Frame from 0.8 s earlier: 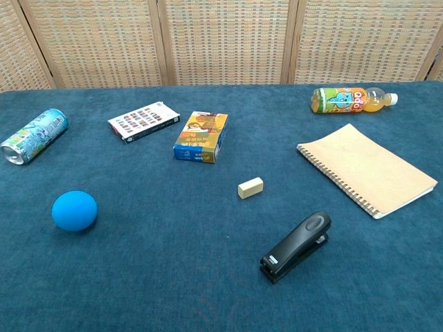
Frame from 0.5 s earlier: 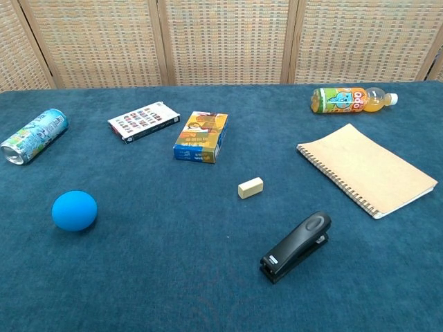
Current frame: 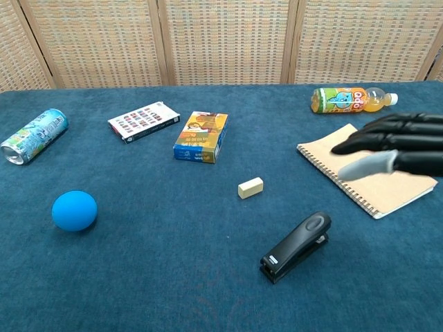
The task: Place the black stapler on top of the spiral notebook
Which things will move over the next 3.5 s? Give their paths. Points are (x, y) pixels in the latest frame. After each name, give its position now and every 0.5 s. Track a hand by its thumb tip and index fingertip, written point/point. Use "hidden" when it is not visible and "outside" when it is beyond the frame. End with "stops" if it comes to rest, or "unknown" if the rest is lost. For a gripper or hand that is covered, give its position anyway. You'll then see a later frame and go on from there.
black stapler: (296, 247) (296, 247) (296, 247) (297, 237) (332, 181) (363, 142) (370, 155) (370, 155)
five-fingered robot hand: (442, 218)/(341, 175) (354, 279)/(253, 238) (318, 269)/(247, 245) (300, 252)/(272, 241) (333, 194)/(310, 182) (361, 151)/(341, 138) (385, 169)/(342, 140) (385, 154)/(335, 104)

